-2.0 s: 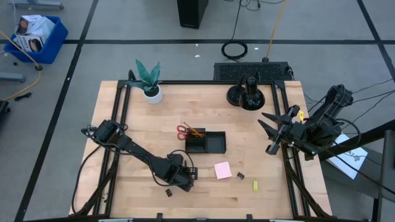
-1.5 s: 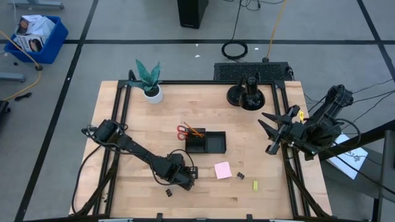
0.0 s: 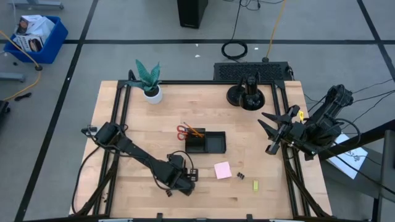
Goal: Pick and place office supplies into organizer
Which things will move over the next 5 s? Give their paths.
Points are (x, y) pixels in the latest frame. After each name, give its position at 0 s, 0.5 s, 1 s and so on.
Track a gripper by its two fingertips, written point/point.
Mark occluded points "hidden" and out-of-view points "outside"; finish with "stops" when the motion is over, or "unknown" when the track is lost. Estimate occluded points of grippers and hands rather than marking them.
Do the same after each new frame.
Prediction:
black pen: hidden hidden (196, 168) (204, 157) (210, 140) (209, 125) (209, 121) (207, 121) (204, 122) stops
robot's left gripper: (184, 173)/(185, 173) (188, 177)/(189, 177) (196, 174)/(196, 174) (205, 162)/(205, 162) (210, 143)/(211, 144) (209, 126)/(210, 126) (208, 121)/(209, 122) (205, 119)/(207, 119) (202, 122)/(204, 122) stops

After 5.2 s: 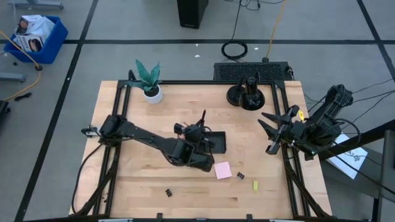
robot's left gripper: (203, 119)/(204, 119) (204, 119)/(205, 120) (205, 122)/(206, 123) (205, 123)/(206, 123) (205, 123)/(206, 123) (203, 123)/(204, 123) (203, 123)/(204, 123) (204, 125)/(205, 125) (205, 125)/(206, 125) stops

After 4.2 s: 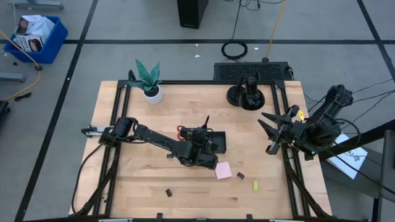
black pen: (206, 125) hidden hidden hidden hidden (197, 129) stops
robot's left gripper: (205, 125)/(206, 125) (204, 124)/(208, 126) (204, 124)/(209, 126) (205, 121)/(210, 124) (204, 118)/(209, 122) (201, 134)/(205, 139) (195, 165)/(199, 171) (191, 174)/(193, 181) (187, 177)/(189, 184) (176, 172)/(179, 178) (163, 173)/(167, 179)
robot's right gripper: (258, 119)/(262, 114) (258, 119)/(261, 114) (258, 119)/(261, 114) (258, 120)/(261, 114) (258, 120)/(261, 114) (258, 120)/(261, 114) (258, 120)/(261, 114) (258, 120)/(261, 114) (257, 139)/(258, 133) (249, 155)/(252, 148) (246, 170)/(250, 163)

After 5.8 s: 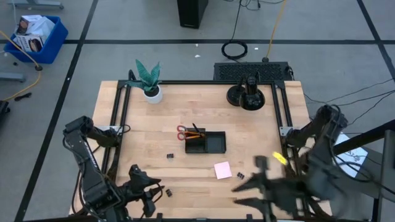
robot's right gripper: (233, 201)/(232, 191) (220, 195)/(218, 189) (224, 198)/(222, 194) (225, 199)/(223, 195) (229, 195)/(227, 191) (226, 193)/(224, 189) (226, 193)/(224, 189) (225, 187)/(224, 183) (228, 183)/(227, 179) (229, 181)/(228, 178) (228, 179)/(227, 175)

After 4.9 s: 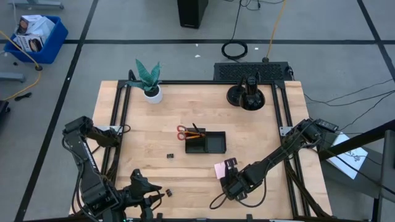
robot's right gripper: (229, 180)/(228, 177) (227, 180)/(226, 176) (227, 180)/(226, 176) (226, 179)/(225, 175) (226, 177)/(225, 173) (226, 174)/(226, 170) (225, 172)/(225, 168) stops

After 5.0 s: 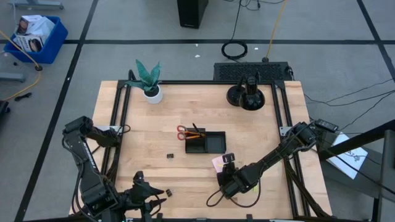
pink sticky note pad: (221, 164) (221, 164) (222, 163) (222, 163) (221, 166) (223, 172) (224, 167) (224, 158) (219, 146) (215, 134) (214, 129)
robot's right gripper: (225, 170)/(224, 167) (224, 169)/(224, 166) (224, 168)/(224, 168) (224, 168)/(224, 168) (224, 169)/(224, 169) (226, 174)/(226, 174) (230, 174)/(230, 174) (227, 161)/(227, 161) (222, 147)/(222, 147) (219, 138)/(219, 138) (217, 133)/(217, 133)

